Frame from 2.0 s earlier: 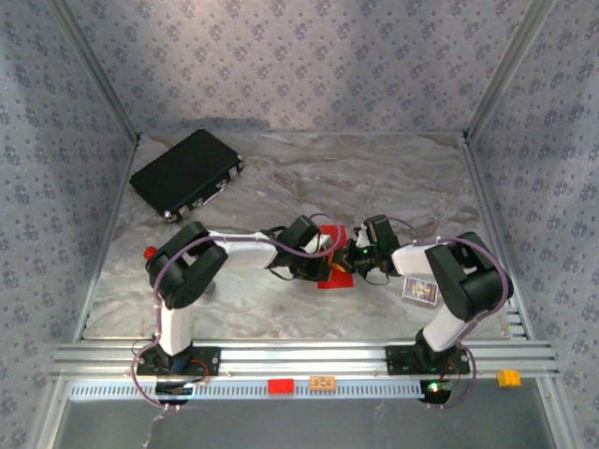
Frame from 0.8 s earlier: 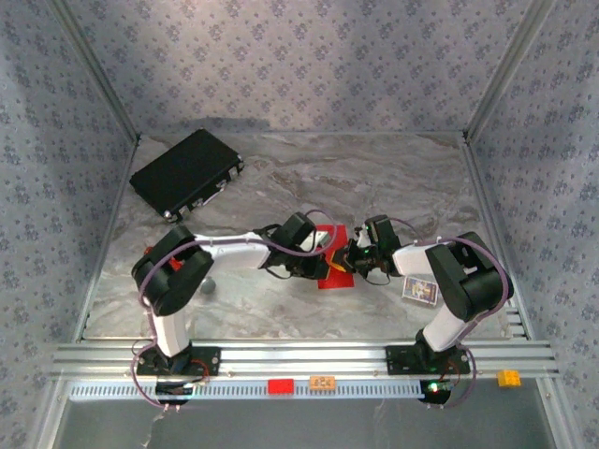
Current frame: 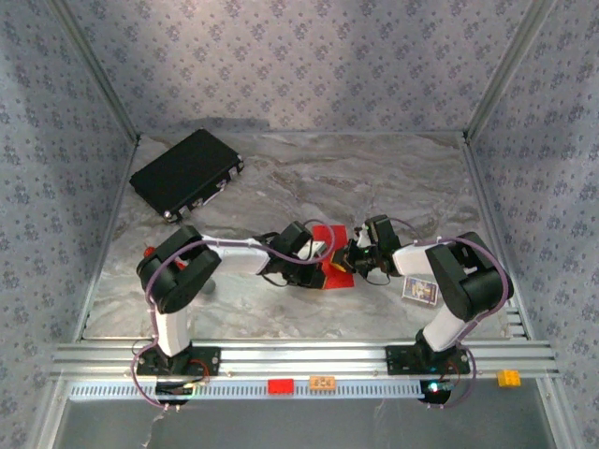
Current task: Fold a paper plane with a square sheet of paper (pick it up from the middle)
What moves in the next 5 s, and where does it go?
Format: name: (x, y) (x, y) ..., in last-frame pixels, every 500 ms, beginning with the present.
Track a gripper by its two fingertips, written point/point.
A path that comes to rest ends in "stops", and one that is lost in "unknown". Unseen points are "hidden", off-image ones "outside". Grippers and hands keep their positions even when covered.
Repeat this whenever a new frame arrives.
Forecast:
robot's left gripper: (323, 287)/(323, 287) (320, 289)/(321, 289) (331, 273)/(332, 273) (329, 276)/(329, 276) (329, 276)/(329, 276) (329, 276)/(329, 276) (329, 275)/(329, 275) (325, 280)/(326, 280) (320, 284)/(321, 284) (338, 265)/(339, 265) (334, 273)/(335, 273)
robot's right gripper: (332, 262)/(332, 262) (332, 261)/(332, 262) (332, 261)/(333, 261) (336, 258)/(337, 258) (337, 261)/(337, 261) (353, 250)/(354, 251) (337, 259)/(337, 259) stops

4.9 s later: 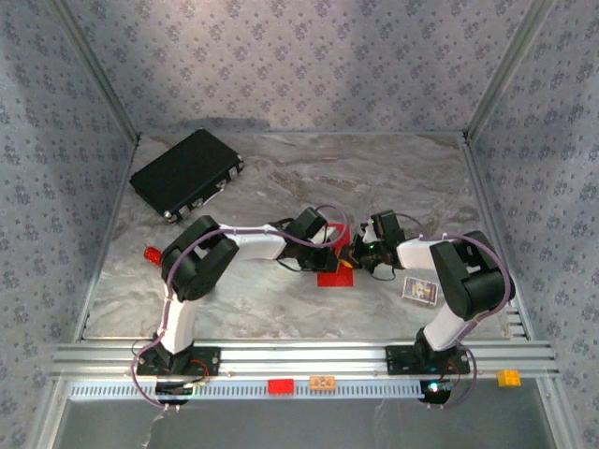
red sheet of paper: (334, 254) (334, 254) (334, 254) (334, 254) (334, 254) (334, 254) (334, 253) (334, 253) (334, 253) (337, 252) (345, 249)
robot's left gripper: (335, 271)/(336, 271) (325, 283)/(326, 283) (330, 260)/(331, 260) (328, 258)/(329, 258) (328, 260)/(328, 260) (328, 260)/(328, 260) (328, 260)/(328, 260) (328, 260)/(328, 260) (328, 260)/(328, 260) (322, 257)/(327, 257) (304, 252)/(309, 252)
robot's right gripper: (338, 258)/(339, 258) (339, 257)/(339, 258) (340, 245)/(343, 248) (347, 265)/(353, 270) (343, 269)/(353, 278) (341, 269)/(351, 279) (337, 257)/(346, 265) (341, 252)/(347, 258) (343, 255)/(345, 258) (345, 252)/(346, 252) (353, 247)/(353, 248)

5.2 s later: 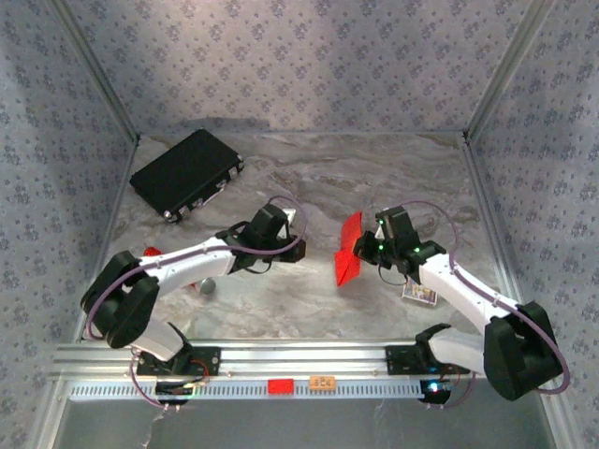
red sheet of paper: (349, 249) (353, 242) (362, 239) hidden (348, 245) (326, 256) (325, 260) stops
robot's left gripper: (298, 249)/(303, 249) (281, 243)/(289, 243) (268, 237)/(283, 237) (253, 237)/(276, 235) (235, 237)/(260, 231) (227, 240)/(252, 233) (248, 247)/(265, 243) (267, 247)/(282, 244) (271, 249)/(286, 247) (274, 251)/(288, 248) (280, 256)/(293, 252)
robot's right gripper: (355, 248)/(356, 249) (356, 242)/(357, 242) (364, 238)/(365, 238) (367, 234)/(368, 234) (350, 242)/(351, 241) (317, 258)/(323, 256) (335, 251)/(342, 252) (335, 262)/(337, 262) (334, 259)/(337, 260) (333, 253)/(335, 254) (332, 264)/(334, 265)

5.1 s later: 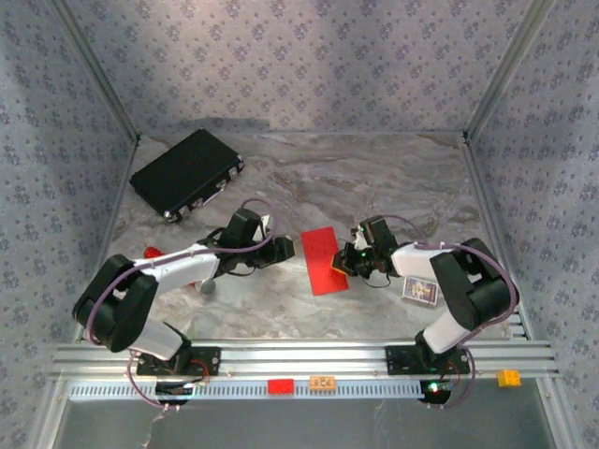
robot's left gripper: (281, 257)/(294, 252) (289, 266)/(298, 262) (300, 266)/(307, 263) (304, 266)/(310, 263) (306, 266)/(313, 263) (307, 265)/(313, 263) (308, 264)/(310, 263) (307, 257)/(307, 257) stops
robot's right gripper: (332, 265)/(334, 266) (330, 263)/(331, 264) (330, 263)/(331, 264) (330, 263)/(331, 264) (330, 263)/(331, 264) (330, 263)/(331, 264) (330, 263)/(331, 264) (330, 253)/(341, 259) (308, 285)/(322, 272) (309, 286)/(319, 271) (313, 277)/(316, 273)

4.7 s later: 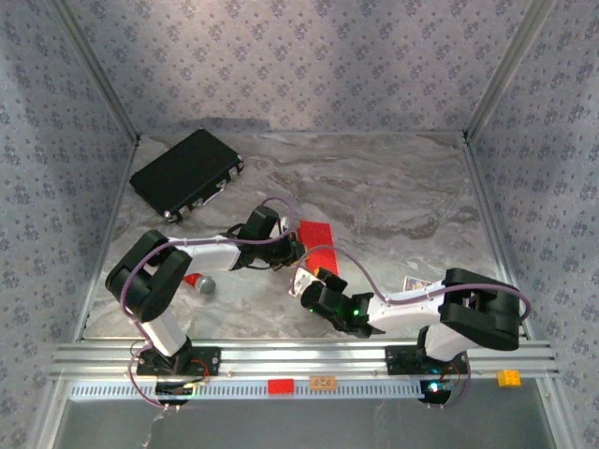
red sheet of paper: (319, 254) (319, 254) (316, 254) (316, 250) (314, 255) (312, 261) (311, 268) stops
robot's left gripper: (307, 257)/(307, 257) (307, 257)/(307, 257) (294, 256)/(306, 249) (275, 248)/(290, 240) (283, 244)/(291, 240) (306, 234)/(310, 233) (306, 246)/(308, 245) stops
robot's right gripper: (311, 281)/(317, 272) (314, 276)/(315, 275) (313, 276)/(314, 275) (313, 268)/(313, 268) (301, 276)/(302, 276) (303, 280)/(304, 280) (305, 277)/(306, 277) (315, 274)/(316, 274) stops

